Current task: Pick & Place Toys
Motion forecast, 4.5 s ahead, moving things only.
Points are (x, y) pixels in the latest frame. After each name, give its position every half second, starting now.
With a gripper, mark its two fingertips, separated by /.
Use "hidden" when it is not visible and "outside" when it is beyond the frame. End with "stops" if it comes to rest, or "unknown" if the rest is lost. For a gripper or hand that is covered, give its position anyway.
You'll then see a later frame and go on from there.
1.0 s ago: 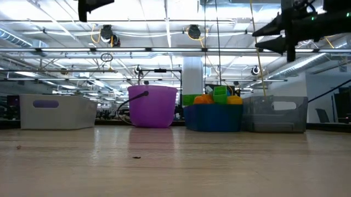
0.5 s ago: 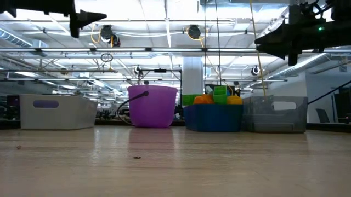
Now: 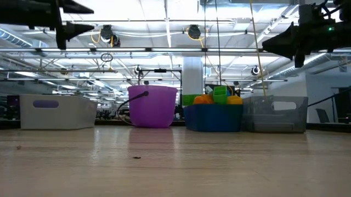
robot's left gripper: (98, 26)/(97, 11) (101, 44)/(100, 39) (100, 50)/(100, 49) (100, 53)/(100, 53) stops
robot's right gripper: (262, 44)/(262, 47) (263, 52)/(263, 52) (263, 56)/(263, 56) (263, 67)/(263, 67) stops

